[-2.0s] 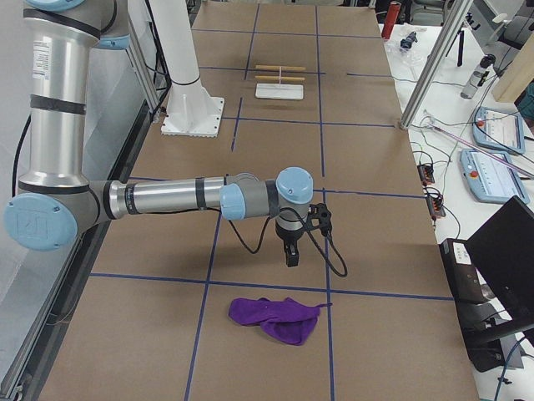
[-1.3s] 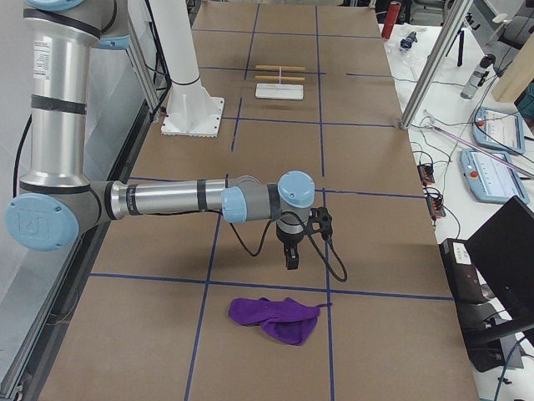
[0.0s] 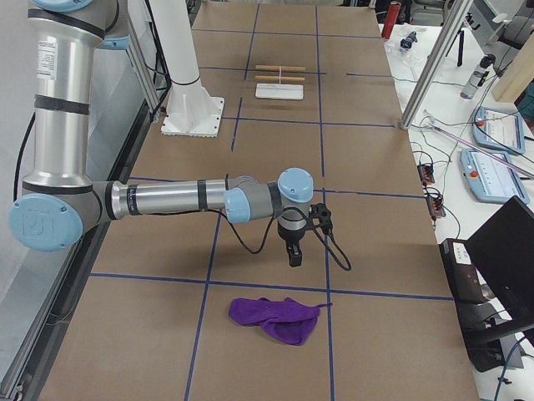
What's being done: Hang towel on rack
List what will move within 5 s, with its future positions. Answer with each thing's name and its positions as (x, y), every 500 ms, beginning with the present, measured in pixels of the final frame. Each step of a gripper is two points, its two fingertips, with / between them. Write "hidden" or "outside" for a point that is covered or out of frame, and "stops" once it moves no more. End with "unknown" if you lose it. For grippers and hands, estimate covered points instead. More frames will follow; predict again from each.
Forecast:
purple towel: (279, 318) (279, 318) (279, 318) (280, 317) (282, 313) (285, 310) (295, 263) (296, 188) (297, 119) (293, 103) (289, 87)
robot's left gripper: outside outside outside/(298, 1) outside/(298, 1) outside/(298, 1) outside/(299, 0) outside outside/(302, 0) (300, 25)/(301, 25) (293, 57)/(301, 57) (289, 68)/(302, 69)
robot's right gripper: (286, 237)/(292, 263) (278, 244)/(284, 270) (277, 269)/(282, 296) (276, 297)/(278, 325) (281, 311)/(282, 329) (291, 299)/(291, 300) (301, 233)/(301, 234) (308, 152)/(308, 152) (300, 93)/(300, 93) (292, 68)/(292, 68) (293, 56)/(293, 57)

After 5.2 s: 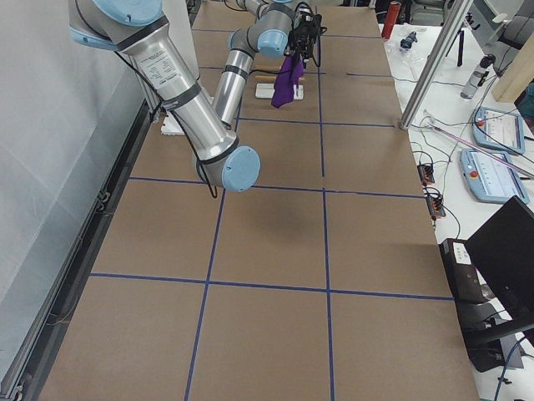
robot's left gripper: (288, 68)/(301, 70) (286, 71)/(299, 73) (284, 74)/(294, 75) (288, 75)/(289, 75) (289, 75)/(289, 75) (288, 70)/(289, 70) (288, 53)/(288, 53) (291, 48)/(291, 48) (292, 48)/(293, 48) (295, 51)/(295, 51) (294, 50)/(299, 53)
robot's right gripper: (293, 53)/(293, 53) (293, 46)/(293, 46) (293, 41)/(293, 42) (292, 39)/(292, 40) (292, 42)/(289, 54) (290, 47)/(286, 71) (290, 50)/(286, 74) (291, 52)/(286, 75) (291, 52)/(287, 76) stops

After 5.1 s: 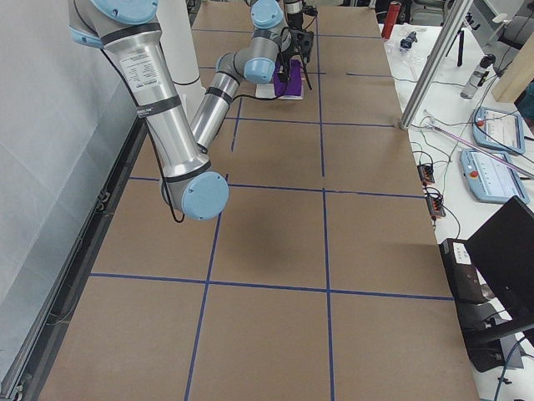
robot's left gripper: (294, 50)/(300, 53) (295, 45)/(300, 50) (306, 29)/(303, 36) (308, 4)/(301, 11) outside outside outside outside/(292, 1) stops
robot's right gripper: (293, 57)/(288, 80) (294, 88)/(288, 110) (294, 147)/(293, 168) (303, 217)/(307, 242) (289, 249)/(296, 279) (284, 245)/(290, 274) (281, 244)/(286, 273) (270, 250)/(274, 279) (263, 254)/(266, 283) (263, 254)/(267, 283) (266, 252)/(270, 281)

